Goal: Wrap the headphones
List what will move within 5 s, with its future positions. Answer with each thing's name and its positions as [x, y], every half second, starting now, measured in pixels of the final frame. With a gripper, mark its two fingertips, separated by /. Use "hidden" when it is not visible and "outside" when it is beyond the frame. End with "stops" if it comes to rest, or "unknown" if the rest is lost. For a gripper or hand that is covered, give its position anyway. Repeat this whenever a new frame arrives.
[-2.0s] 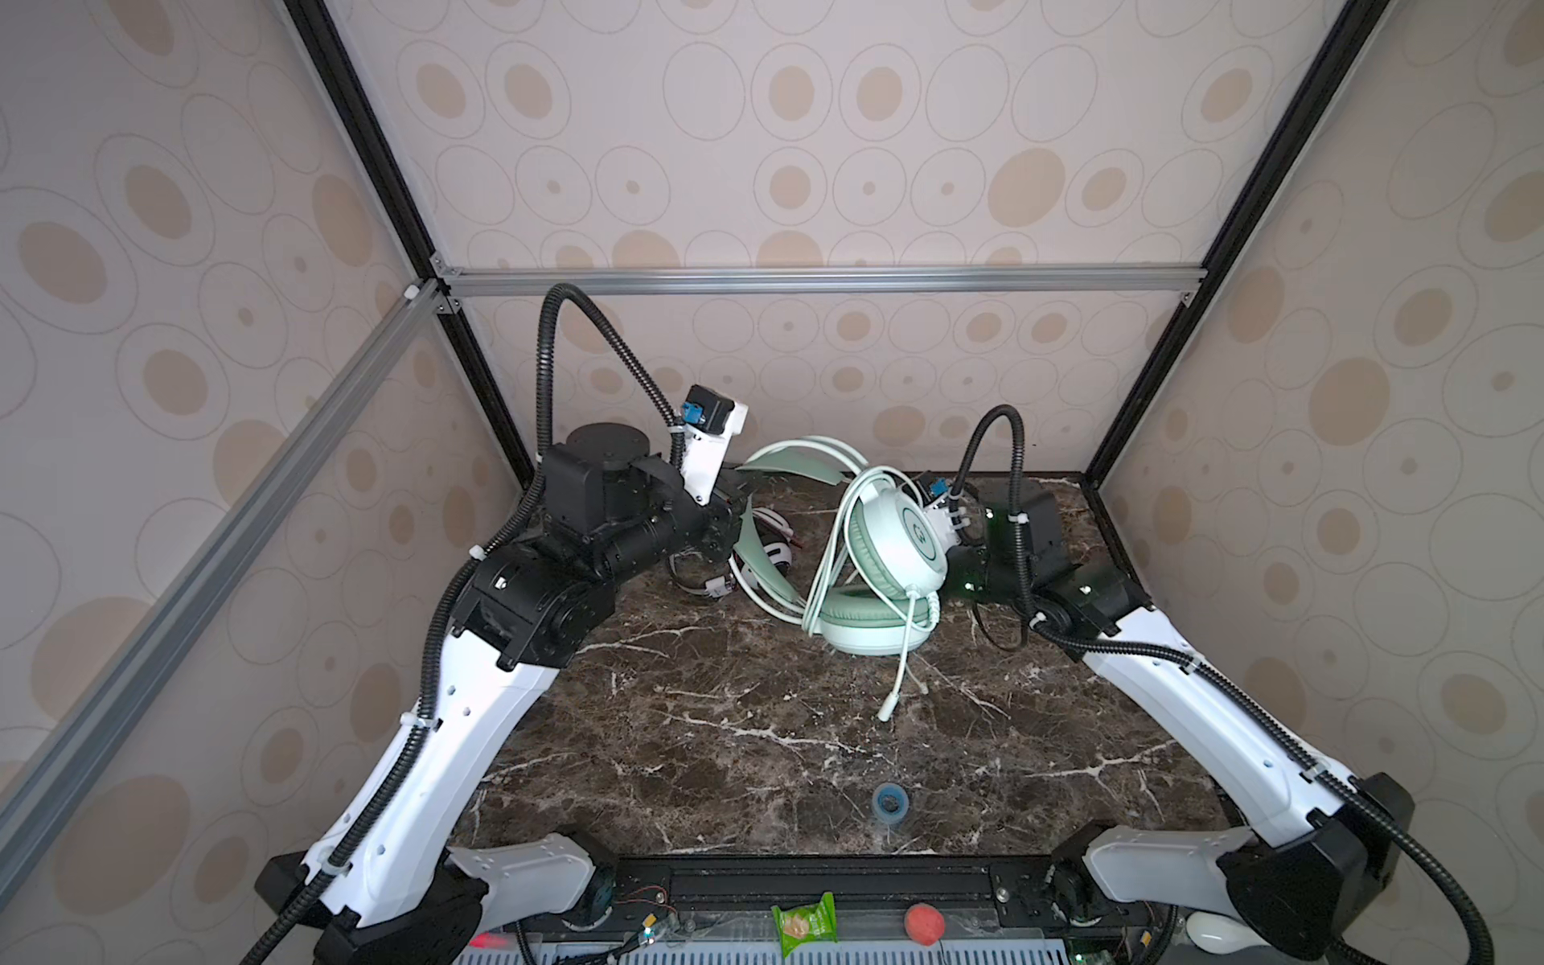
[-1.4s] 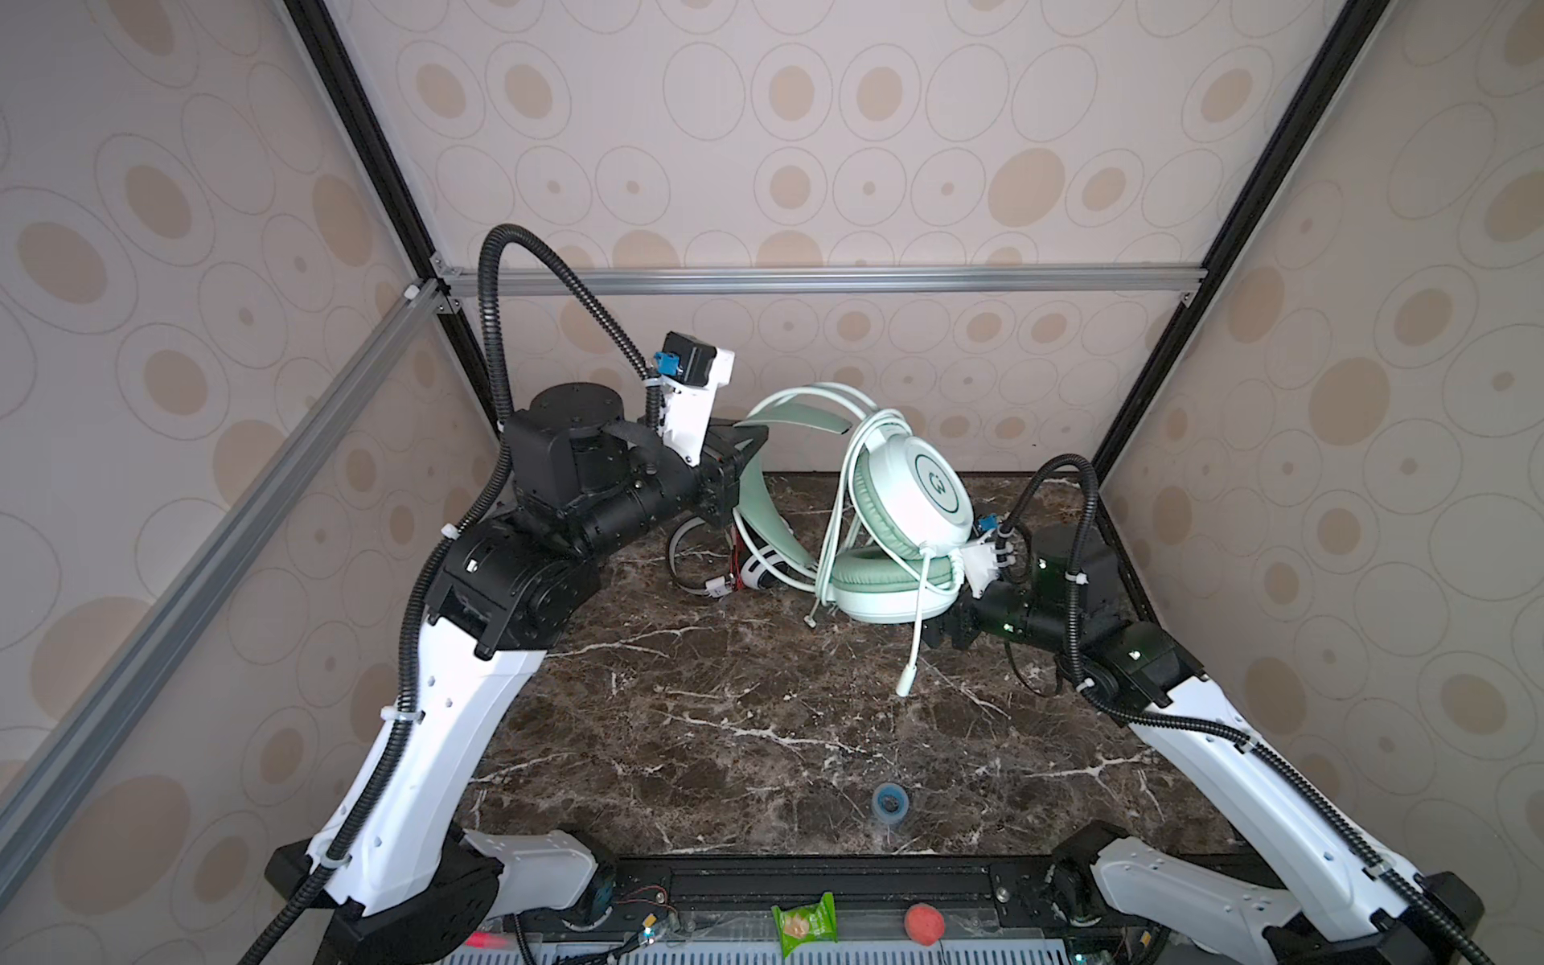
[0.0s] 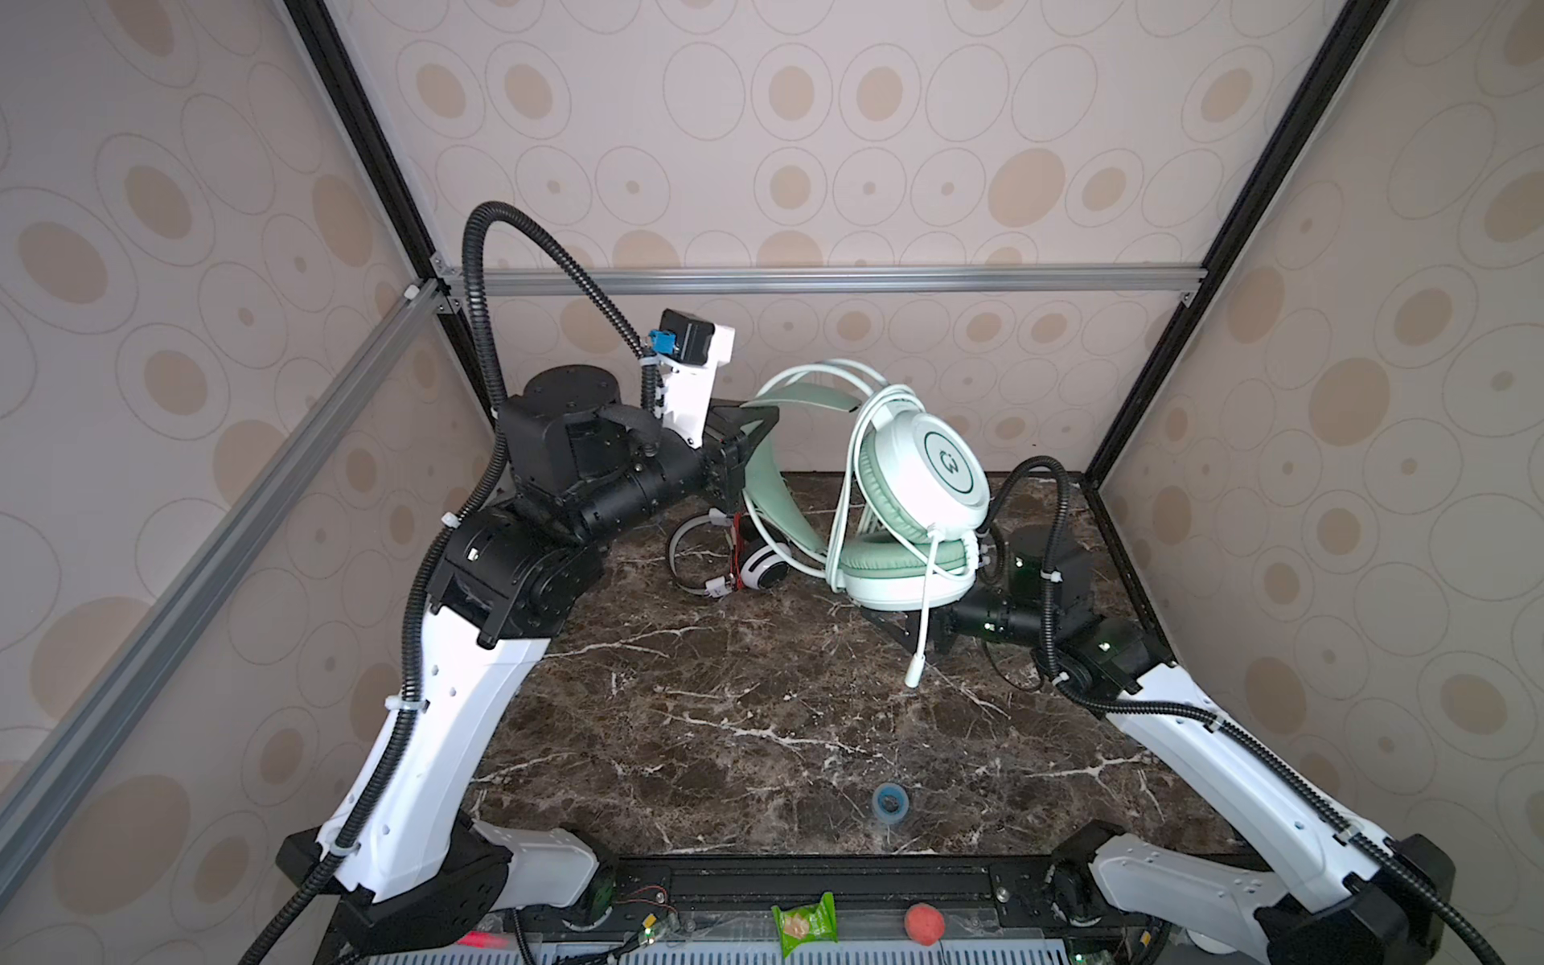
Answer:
mint green headphones with cable: [868, 490] [878, 466] [883, 454] [885, 449] [866, 404] [838, 392] [803, 402] [803, 470] [795, 579] [798, 613] [805, 623]
robot's left gripper: [777, 413]/[779, 414] [784, 390]/[786, 390] [784, 372]/[786, 373] [787, 374]/[789, 374] [770, 364]/[772, 364] [716, 368]/[718, 367] [690, 392]/[692, 391] [709, 435]/[711, 435] [726, 525]/[728, 526] [745, 552]/[746, 553] [753, 562]/[755, 563]
robot's right gripper: [863, 608]/[885, 580] [856, 601]/[875, 579] [858, 603]/[870, 589] [871, 611]/[878, 603] [880, 606]/[882, 604] [864, 614]/[866, 612] [851, 644]/[853, 641] [829, 623]/[831, 620] [829, 570]/[832, 567] [848, 574]/[851, 570] [863, 581]/[865, 577]

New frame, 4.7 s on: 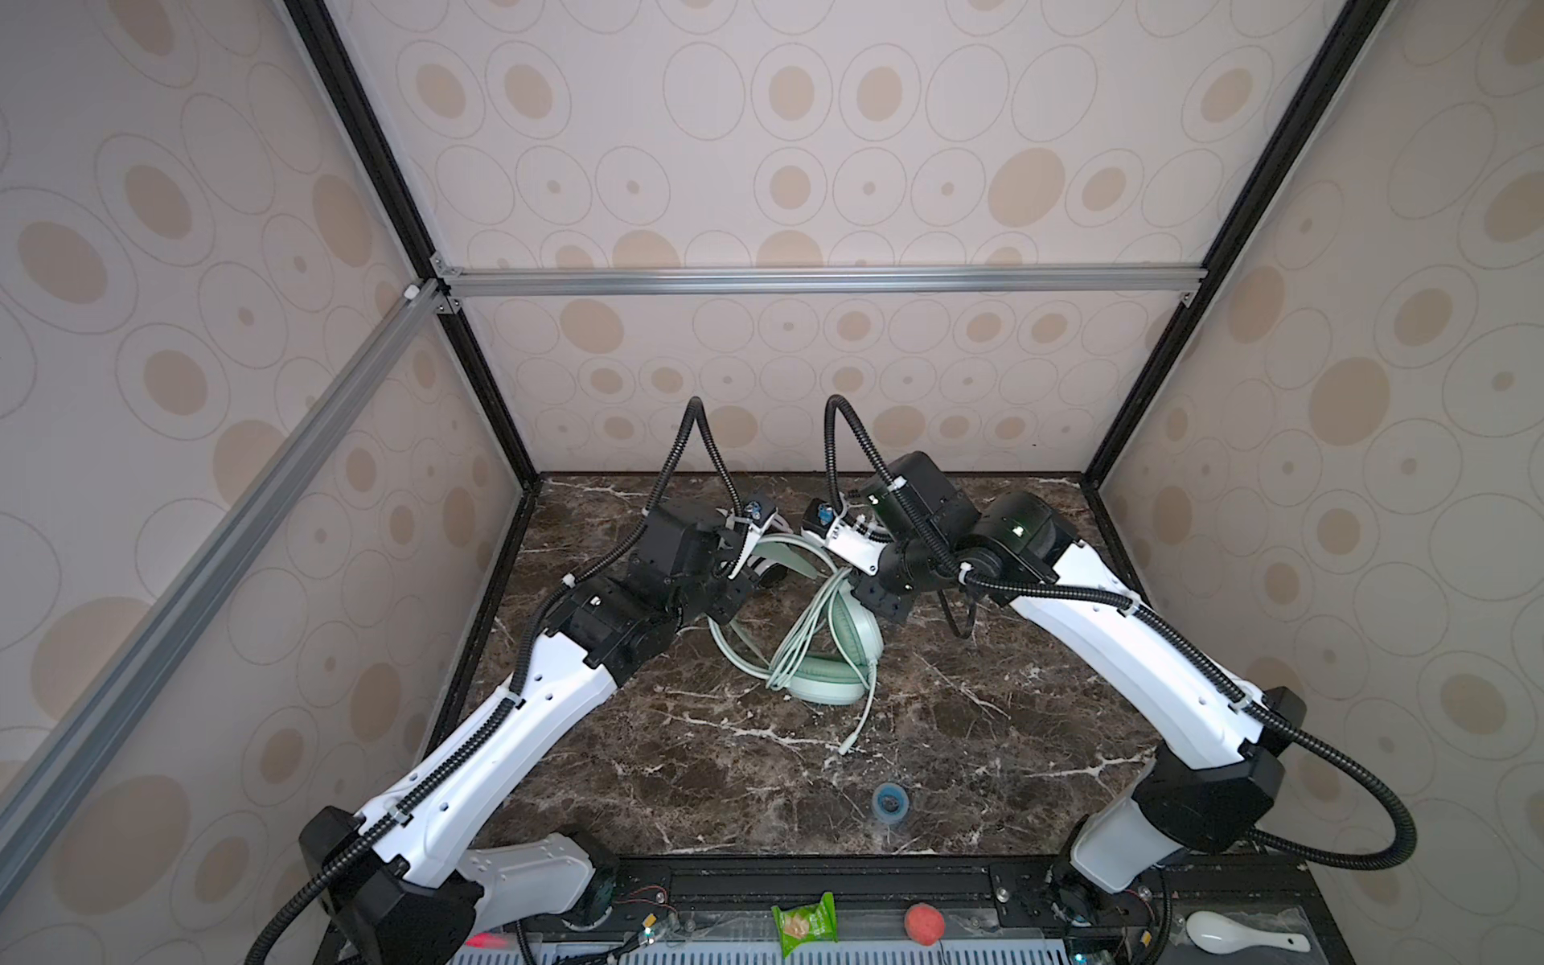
mint green headphones with cable: [801, 620] [808, 625] [811, 629] [815, 633] [818, 637] [820, 637] [836, 602] [857, 582] [887, 571] [907, 569] [914, 572]
robot's left gripper: [746, 557]/[748, 559] [757, 566]/[758, 567] [764, 571]/[765, 572] [766, 571]/[767, 572] [768, 572]/[769, 573] [764, 575]/[766, 576] [762, 566]/[764, 566] [784, 569]/[786, 569] [831, 550]/[832, 550] [857, 557]/[858, 556] [857, 562]/[872, 560]
robot's right gripper: [855, 578]/[856, 575] [865, 584]/[866, 580] [870, 591]/[873, 587] [872, 598]/[882, 583] [884, 605]/[906, 575] [908, 612]/[939, 584] [952, 599]/[1001, 580] [966, 575]/[1027, 560] stops

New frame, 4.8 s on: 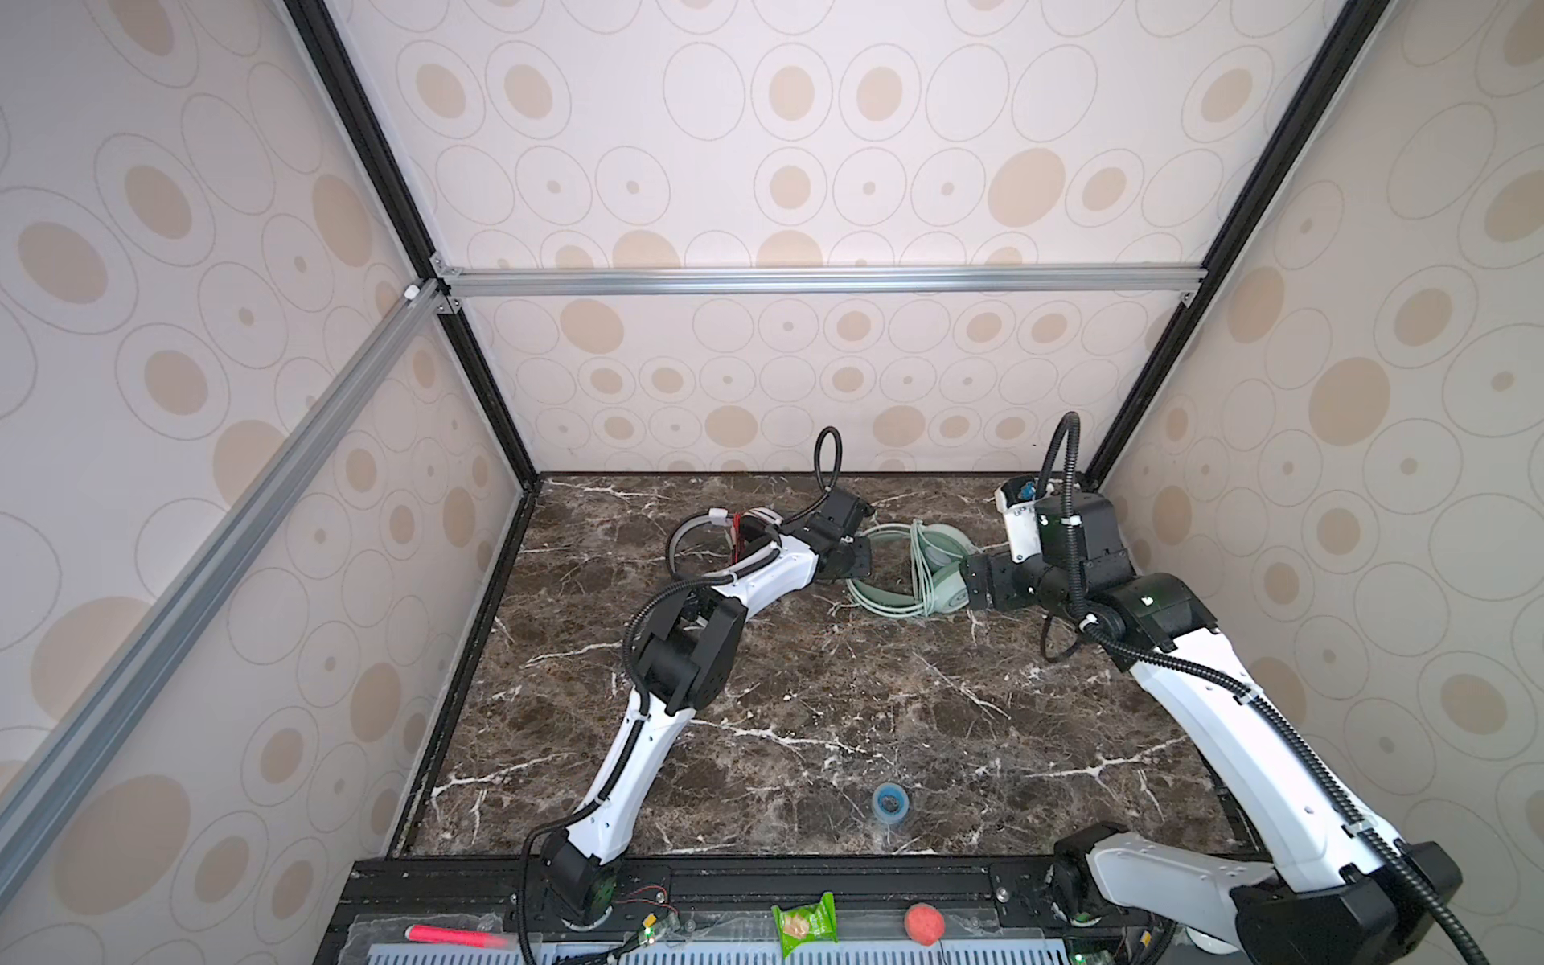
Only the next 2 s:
robot's left gripper: [860, 562]/[865, 562] [846, 564]/[881, 559] [843, 543]/[901, 548] [606, 631]/[669, 614] [559, 648]/[619, 629]
robot's right gripper: [963, 566]/[1029, 551] [973, 563]/[1041, 549] [992, 575]/[1063, 569] [1016, 626]/[1084, 639] [996, 606]/[1056, 613]

